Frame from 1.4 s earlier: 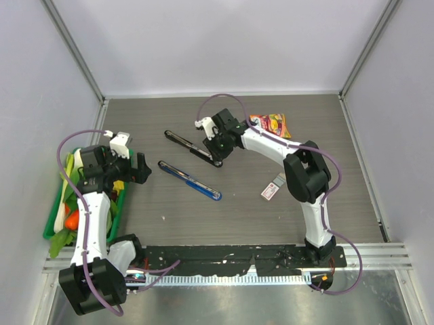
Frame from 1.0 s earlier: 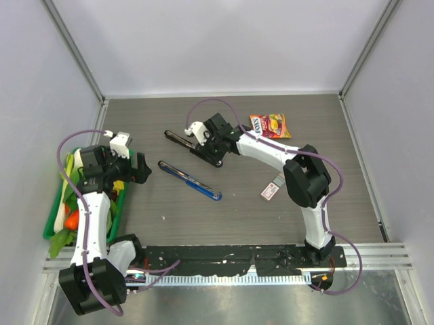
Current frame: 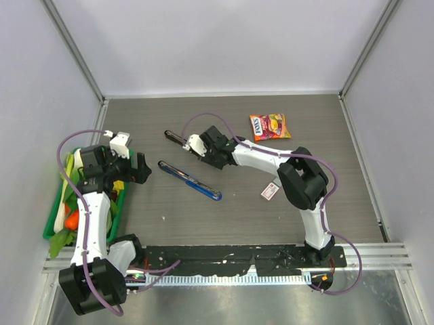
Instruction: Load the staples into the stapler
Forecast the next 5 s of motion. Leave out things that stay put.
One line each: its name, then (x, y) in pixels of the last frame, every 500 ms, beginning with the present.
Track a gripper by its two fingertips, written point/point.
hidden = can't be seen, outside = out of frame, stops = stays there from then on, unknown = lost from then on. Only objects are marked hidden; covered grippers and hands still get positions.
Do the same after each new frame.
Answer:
black stapler: (194, 149) (194, 149) (194, 149) (194, 149) (194, 149) (194, 149) (195, 147) (211, 150) (219, 150) stops
silver staple strip: hidden hidden hidden hidden hidden (212, 159) (212, 159) (227, 164) (235, 165) (236, 164) hidden
robot's right gripper: (217, 163)/(219, 157) (214, 164)/(217, 157) (215, 163)/(217, 155) (205, 154)/(209, 146) (201, 150)/(206, 143) (197, 153)/(203, 147) (200, 152)/(204, 149) (214, 155)/(219, 152) (223, 155)/(230, 152) (232, 150)/(239, 145) (233, 169)/(239, 163)

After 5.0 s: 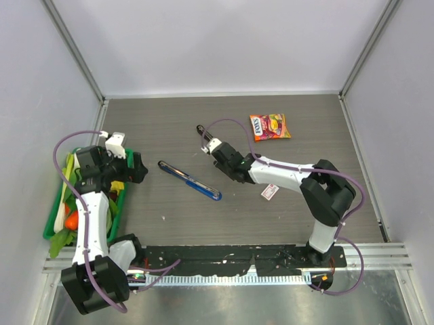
robot's right gripper: (234, 169)/(240, 163) (234, 168)/(239, 161) (234, 170)/(239, 163) (234, 169)/(238, 164) (234, 167)/(237, 164) (235, 166)/(237, 163) (235, 166)/(237, 163) (238, 162)/(240, 159) (238, 160)/(241, 158) (239, 158)/(241, 156) (237, 154)/(239, 152)

